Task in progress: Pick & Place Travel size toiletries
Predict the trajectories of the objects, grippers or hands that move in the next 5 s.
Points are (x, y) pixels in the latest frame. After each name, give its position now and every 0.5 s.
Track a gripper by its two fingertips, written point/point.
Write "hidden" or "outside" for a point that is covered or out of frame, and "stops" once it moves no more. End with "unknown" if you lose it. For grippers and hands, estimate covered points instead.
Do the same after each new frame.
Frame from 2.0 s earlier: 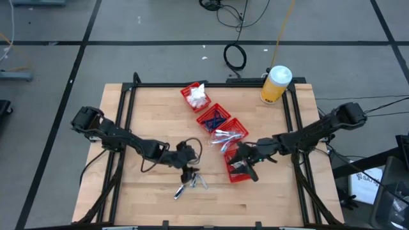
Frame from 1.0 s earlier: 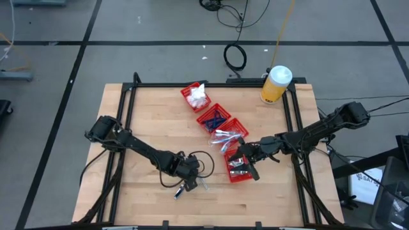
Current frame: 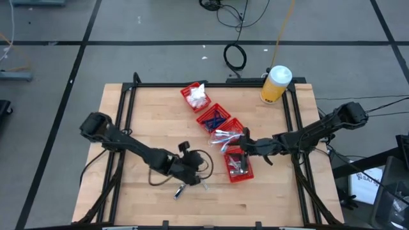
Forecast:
silver nail clipper: hidden (218, 151) (224, 151) (227, 151) (230, 153) (230, 158) (234, 163) stops
robot's left gripper: (198, 162)/(199, 163) (216, 151)/(216, 152) (223, 149)/(223, 151) (225, 153)/(225, 155) (229, 151)/(229, 154) (221, 141)/(223, 152) (204, 151)/(206, 160) (205, 156)/(207, 165) (205, 170)/(202, 179) (206, 177)/(201, 184) (200, 176)/(199, 180)
robot's right gripper: (226, 153)/(226, 146) (218, 154)/(219, 146) (216, 157)/(216, 145) (216, 156)/(215, 148) (216, 154)/(216, 151) (219, 158)/(219, 155) (239, 173)/(239, 170) (239, 176)/(238, 167) stops

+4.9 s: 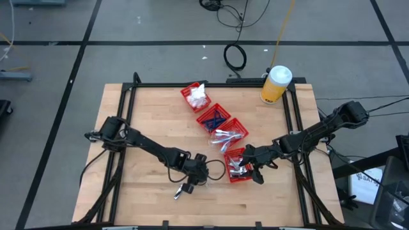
slim silver nail clipper: hidden hidden (205, 161) (210, 153) (217, 151) (217, 151) (217, 149) (217, 148) (235, 170) stops
robot's left gripper: (201, 175)/(198, 181) (198, 177)/(198, 177) (204, 163)/(203, 164) (209, 153)/(209, 154) (217, 152)/(217, 152) (217, 151)/(217, 152) (217, 150)/(217, 151) (215, 145)/(216, 149) (202, 145)/(203, 156) (190, 150)/(193, 159) (190, 161)/(192, 171)
robot's right gripper: (239, 176)/(237, 167) (239, 176)/(237, 167) (238, 175)/(237, 167) (223, 156)/(223, 145) (221, 157)/(220, 147) (218, 152)/(217, 143) (218, 148)/(218, 147) (217, 148)/(217, 148) (233, 171)/(233, 171) (240, 173)/(239, 170) (238, 172)/(237, 164)

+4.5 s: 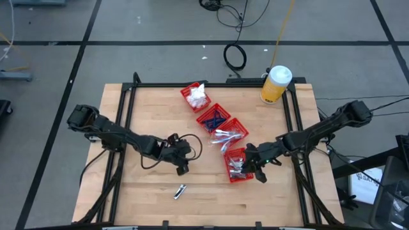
wide silver nail clipper: (180, 192) hidden hidden hidden hidden hidden hidden hidden hidden hidden (194, 158)
robot's left gripper: (190, 150)/(193, 159) (190, 161)/(192, 171) (178, 184)/(181, 192) (178, 194)/(181, 202) (166, 187)/(168, 193) (158, 172)/(159, 176) (151, 165)/(156, 173) (152, 166)/(154, 177) (157, 166)/(158, 175) (160, 170)/(160, 171) (185, 165)/(185, 167)
robot's right gripper: (240, 173)/(239, 170) (238, 172)/(237, 164) (238, 172)/(236, 164) (238, 172)/(236, 164) (238, 172)/(236, 164) (238, 172)/(236, 164) (238, 172)/(236, 164) (237, 169)/(236, 161) (237, 168)/(235, 160) (237, 168)/(235, 160) (233, 167)/(231, 158)

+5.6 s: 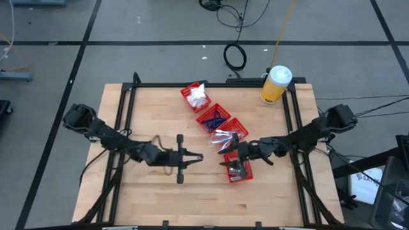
wide silver nail clipper: (201, 157) (207, 158) (235, 169) (244, 170) (241, 167) stops
robot's left gripper: (203, 157)/(203, 159) (206, 158)/(206, 159) (233, 170)/(233, 172) (245, 170)/(245, 172) (243, 165)/(242, 170) (243, 154)/(243, 167) (213, 148)/(209, 164) (169, 123)/(170, 139) (157, 124)/(157, 139) (159, 128)/(159, 142) (159, 128)/(159, 142)
robot's right gripper: (219, 162)/(218, 153) (215, 156)/(214, 148) (236, 137)/(235, 128) (246, 136)/(244, 126) (245, 136)/(244, 127) (245, 137)/(243, 128) (244, 140)/(243, 131) (266, 135)/(264, 126) (273, 135)/(271, 126) (267, 140)/(265, 131) (260, 147)/(258, 138)

